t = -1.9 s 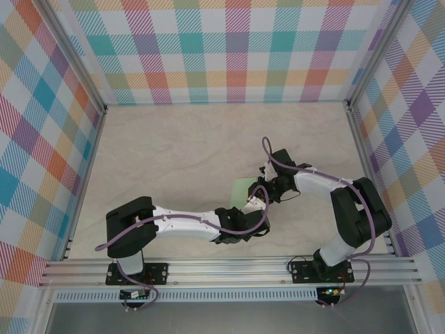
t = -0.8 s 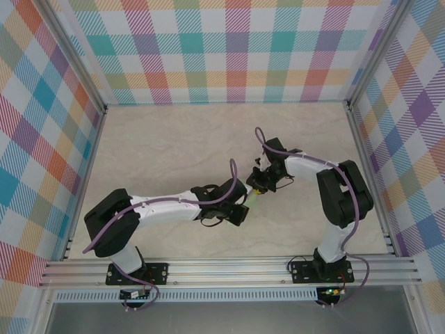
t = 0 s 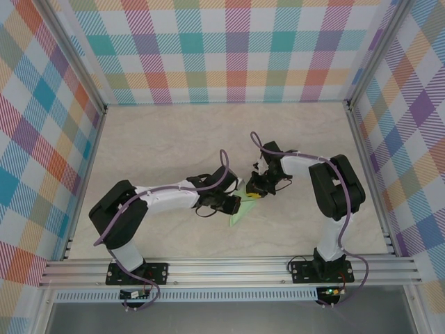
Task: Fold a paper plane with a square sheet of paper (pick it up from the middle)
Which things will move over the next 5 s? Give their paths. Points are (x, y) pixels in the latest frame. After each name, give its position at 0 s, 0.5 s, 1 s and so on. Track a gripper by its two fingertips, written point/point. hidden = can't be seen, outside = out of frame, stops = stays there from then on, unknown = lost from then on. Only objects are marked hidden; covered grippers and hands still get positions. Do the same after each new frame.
robot's right gripper: (247, 195)/(249, 196) (247, 195)/(249, 195) (247, 194)/(249, 195) (247, 194)/(249, 195) (247, 194)/(249, 195) (249, 183)/(253, 185) (258, 203)/(259, 203) (249, 204)/(249, 204) stops

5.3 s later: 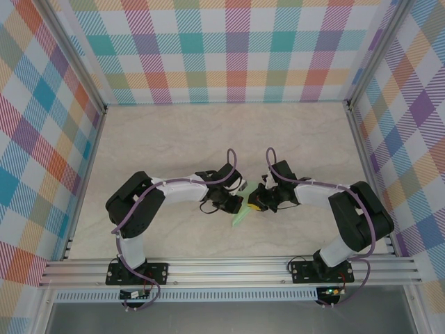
robot's right gripper: (247, 204)/(248, 205) (247, 204)/(248, 205) (245, 204)/(246, 205) (246, 207)/(247, 208) (248, 204)/(249, 204) (249, 203)/(250, 204) (252, 202)/(253, 202) (251, 198)/(252, 199) (244, 207)/(244, 207) (245, 208)/(245, 208) (242, 213)/(242, 213)

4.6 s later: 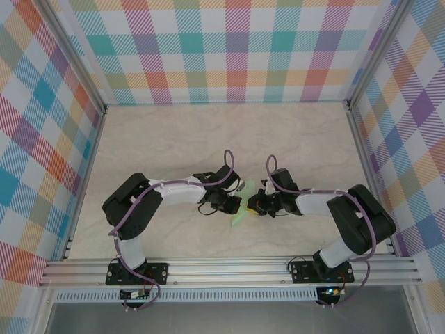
robot's right gripper: (246, 208)/(246, 208) (243, 214)/(243, 214) (242, 213)/(242, 213) (238, 219)/(238, 219) (236, 219)/(236, 219) (235, 222)/(236, 222) (233, 224)/(234, 225) (233, 225)/(233, 225) (232, 226)/(232, 226) (244, 208)/(245, 208) (242, 205)/(243, 205)

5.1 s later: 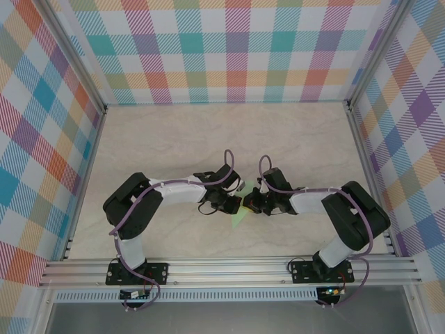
robot's left gripper: (235, 210)/(235, 210) (225, 200)/(229, 200) (233, 199)/(233, 199) (233, 204)/(233, 204) stops
robot's right gripper: (243, 205)/(243, 205) (243, 206)/(243, 206) (243, 206)/(243, 206) (243, 206)/(243, 207) (241, 209)/(241, 209) (241, 215)/(241, 215) (245, 205)/(245, 205) (245, 205)/(245, 205) (246, 195)/(246, 195) stops

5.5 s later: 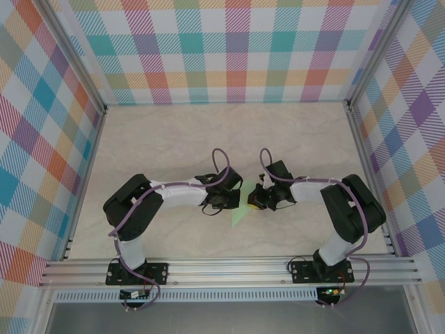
robot's left gripper: (234, 204)/(234, 204) (234, 204)/(234, 204) (234, 204)/(234, 204) (234, 204)/(234, 204) (230, 204)/(233, 204) (236, 205)/(239, 205) (240, 215)/(241, 215) (238, 219)/(239, 218) (229, 228)/(231, 227) (234, 204)/(236, 204) (231, 204)/(232, 204)
robot's right gripper: (247, 204)/(247, 204) (251, 197)/(251, 197) (253, 202)/(253, 202) (245, 206)/(245, 206) (243, 209)/(243, 209) (243, 208)/(243, 208) (243, 208)/(243, 208) (244, 208)/(244, 208) (244, 208)/(244, 208) (251, 196)/(256, 199) (251, 200)/(257, 204)

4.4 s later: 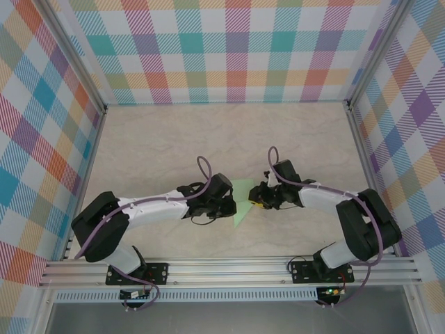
robot's left gripper: (231, 210)/(233, 210) (232, 205)/(233, 204) (230, 205)/(230, 205) (230, 205)/(231, 205) (228, 202)/(233, 201) (228, 206)/(237, 206) (232, 212)/(243, 215) (235, 214)/(244, 217) (233, 215)/(238, 216) (235, 216)/(235, 216) (233, 218)/(233, 218)
robot's right gripper: (248, 199)/(252, 202) (251, 200)/(257, 204) (248, 199)/(254, 204) (244, 197)/(249, 200) (244, 199)/(246, 200) (244, 199)/(245, 199) (245, 197)/(246, 198) (244, 196)/(246, 198) (244, 196)/(246, 198) (244, 197)/(246, 199) (249, 188)/(255, 192)

